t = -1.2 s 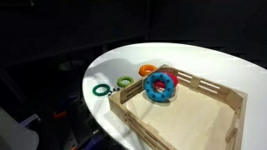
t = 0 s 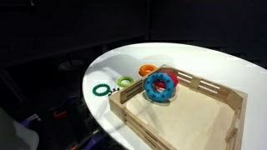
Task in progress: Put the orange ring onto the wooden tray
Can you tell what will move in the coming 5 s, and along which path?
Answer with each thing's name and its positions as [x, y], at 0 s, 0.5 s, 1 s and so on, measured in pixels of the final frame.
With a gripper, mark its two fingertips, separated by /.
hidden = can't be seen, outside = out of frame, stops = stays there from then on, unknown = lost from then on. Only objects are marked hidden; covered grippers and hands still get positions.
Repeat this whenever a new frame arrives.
gripper: outside outside outside outside [145, 15]/[136, 14] [146, 18]/[137, 16] [148, 29]/[139, 26] [152, 49]/[143, 43] [150, 59]/[142, 53] [149, 64]/[141, 57] [148, 68]/[140, 61]

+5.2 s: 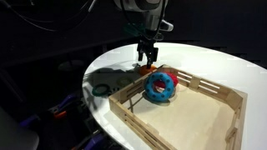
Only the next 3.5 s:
orange ring: [148, 70] [147, 70] [147, 64] [155, 52] [166, 51] [167, 63] [167, 71] [167, 73]
gripper: [148, 69]/[140, 62] [146, 69]/[142, 65] [144, 60]/[143, 59] [152, 47]/[151, 46] [166, 46]/[165, 45] [166, 57]/[165, 56] [166, 69]/[164, 65] [170, 59]/[160, 50]

